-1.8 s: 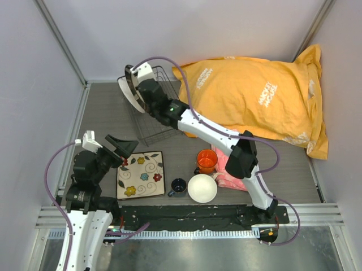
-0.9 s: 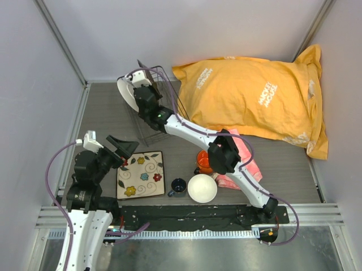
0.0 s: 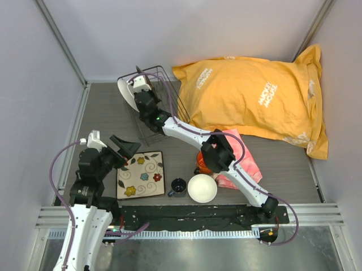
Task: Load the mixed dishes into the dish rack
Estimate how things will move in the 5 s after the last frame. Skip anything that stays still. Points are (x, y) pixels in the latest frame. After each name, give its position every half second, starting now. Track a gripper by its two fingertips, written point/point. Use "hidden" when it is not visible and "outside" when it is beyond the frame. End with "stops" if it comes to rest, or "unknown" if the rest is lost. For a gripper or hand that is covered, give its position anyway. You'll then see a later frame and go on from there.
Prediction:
square floral plate: (141, 175) (141, 175) (141, 175) (141, 175) (141, 175) (141, 175) (141, 175) (141, 175) (141, 175) (144, 174) (148, 170)
robot's left gripper: (128, 153)/(139, 143) (129, 154)/(140, 144) (129, 155)/(140, 145) (127, 155)/(138, 145) (123, 158)/(134, 147) stops
robot's right gripper: (153, 87)/(154, 87) (154, 90)/(155, 90) (146, 91)/(162, 86) (158, 87)/(181, 83) (167, 146)/(184, 143) (160, 164)/(174, 163) (155, 162)/(165, 165) (155, 162)/(161, 165) (159, 165)/(160, 165) (162, 161)/(163, 161) (166, 159)/(166, 159)

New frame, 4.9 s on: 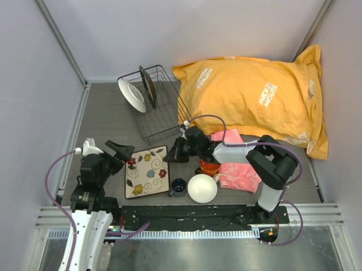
square floral plate: (147, 172) (149, 166) (150, 160) (151, 152) (152, 147) (156, 146) (158, 143) (159, 143) (160, 146) (161, 148) (164, 147)
robot's left gripper: (122, 159)/(133, 147) (120, 159)/(132, 147) (120, 159)/(132, 147) (125, 157)/(135, 147) (130, 151)/(135, 146) (133, 150)/(137, 146) (137, 147)/(138, 146) (139, 145)/(139, 145) (140, 146)/(140, 146) stops
robot's right gripper: (165, 159)/(165, 159) (168, 155)/(168, 155) (170, 147)/(171, 147) (172, 139)/(172, 139) (175, 136)/(175, 136) (180, 134)/(180, 134) (180, 134)/(180, 134) (179, 133)/(182, 136) (178, 137)/(181, 141) (176, 139)/(179, 143) (177, 137)/(177, 138)

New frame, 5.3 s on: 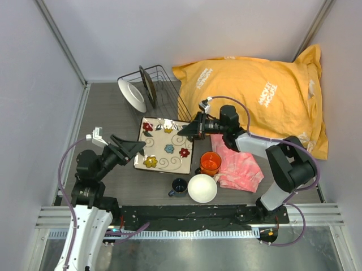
square floral plate: (165, 146) (180, 106) (191, 79) (179, 83) (170, 76) (161, 67) (158, 75) (159, 77) (161, 79) (164, 80) (165, 80)
robot's left gripper: (140, 147)/(144, 142) (130, 147)/(139, 140) (128, 149)/(138, 142) (129, 150)/(139, 142) (130, 148)/(140, 139) (130, 146)/(141, 138) (132, 146)/(143, 138) (132, 145)/(144, 138) (133, 146)/(144, 138) (133, 146)/(144, 139) (130, 151)/(141, 142)
robot's right gripper: (179, 133)/(179, 134) (197, 97)/(198, 98) (203, 71)/(205, 72) (185, 77)/(188, 76) (175, 72)/(178, 71) (165, 65)/(168, 65) (161, 72)/(163, 71) (162, 74)/(164, 73) (164, 78)/(166, 77) (165, 75)/(181, 73) (184, 67)/(206, 68)

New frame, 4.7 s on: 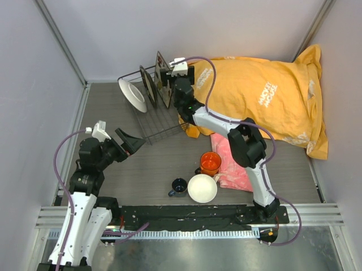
orange mug: (210, 163) (210, 163) (210, 163) (210, 163) (210, 163) (210, 163) (206, 161) (201, 157) (196, 153) stops
robot's left gripper: (132, 148)/(144, 140) (129, 153)/(140, 143) (124, 156)/(136, 145) (125, 158)/(137, 147) (126, 157)/(138, 147) (128, 158)/(140, 147) (129, 157)/(141, 147) (129, 158)/(141, 148) (130, 160)/(142, 149) (134, 154)/(147, 145) (171, 149)/(189, 154)
robot's right gripper: (167, 71)/(186, 69) (197, 71)/(219, 76) (209, 120)/(230, 123) (213, 150)/(231, 153) (213, 157)/(230, 159) (216, 160)/(225, 161) (216, 158)/(217, 159) (209, 152)/(210, 152) (202, 148)/(213, 148) (215, 156)/(228, 157) (222, 148)/(235, 150)

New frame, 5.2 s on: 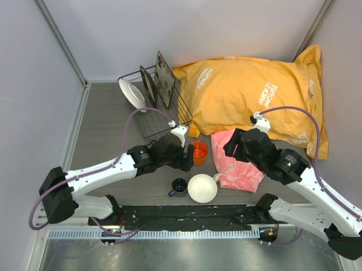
white bowl: (202, 188) (202, 188) (202, 188) (202, 188) (206, 188) (199, 176) (184, 154) (177, 144) (176, 138) (179, 130) (181, 131)
robot's left gripper: (176, 156)/(193, 163) (184, 164)/(197, 172) (189, 173)/(201, 182) (196, 178)/(202, 183) (199, 180)/(200, 180) (202, 170)/(202, 170) (176, 143)/(176, 143) (164, 139)/(165, 139) (160, 129)/(161, 129) (170, 127)/(171, 127) (172, 129)/(173, 129)
robot's right gripper: (225, 147)/(238, 150) (226, 147)/(239, 150) (226, 147)/(239, 150) (227, 148)/(240, 151) (231, 146)/(244, 149) (253, 130)/(269, 137) (228, 129)/(244, 132) (199, 142)/(209, 142) (196, 144)/(204, 142) (187, 143)/(199, 139) (187, 139)/(197, 134)

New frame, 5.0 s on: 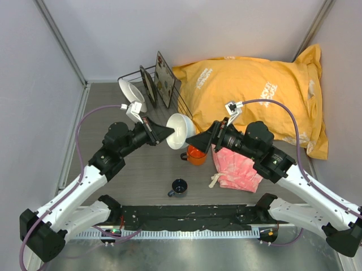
white bowl: (181, 131) (182, 131) (183, 132) (183, 131) (183, 130) (185, 130) (190, 128) (205, 119) (217, 110) (218, 99) (211, 87)
robot's left gripper: (172, 129)/(173, 129) (174, 128)/(174, 128) (175, 129)/(175, 129) (175, 129)/(175, 129) (175, 129)/(176, 129) (175, 129)/(176, 129) (179, 129)/(181, 128) (186, 121)/(191, 119) (179, 118)/(188, 114) (160, 115)/(173, 111) (129, 123)/(149, 118)
robot's right gripper: (187, 139)/(197, 134) (185, 138)/(194, 133) (184, 137)/(194, 132) (184, 136)/(194, 131) (185, 135)/(193, 132) (185, 134)/(194, 132) (190, 132)/(199, 131) (209, 118)/(217, 123) (221, 107)/(229, 115) (221, 94)/(231, 101) (205, 87)/(218, 91)

